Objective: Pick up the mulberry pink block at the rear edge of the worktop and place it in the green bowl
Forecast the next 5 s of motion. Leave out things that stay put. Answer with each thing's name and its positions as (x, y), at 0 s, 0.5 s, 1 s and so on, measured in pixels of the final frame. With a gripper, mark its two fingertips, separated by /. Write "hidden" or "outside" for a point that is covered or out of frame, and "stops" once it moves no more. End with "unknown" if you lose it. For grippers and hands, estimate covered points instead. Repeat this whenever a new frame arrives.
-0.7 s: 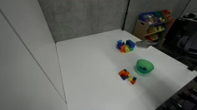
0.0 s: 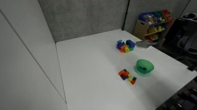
gripper: outside (189, 31)/(185, 31) (178, 45)/(174, 48) (171, 58)/(166, 63) (163, 68)/(157, 73) (155, 73)/(147, 79) (150, 76)/(142, 81) (149, 77)/(141, 81) (145, 80)/(137, 84) (142, 82)/(134, 86) (138, 82)/(131, 86)

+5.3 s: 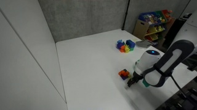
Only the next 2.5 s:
small red block: hidden hidden hidden (136, 71) (139, 70) (142, 69)
gripper: (136, 82)/(129, 86) (134, 83)/(130, 85) (132, 79)/(130, 80) (138, 69)/(136, 70) (147, 63)/(144, 64) (152, 61)/(144, 63)

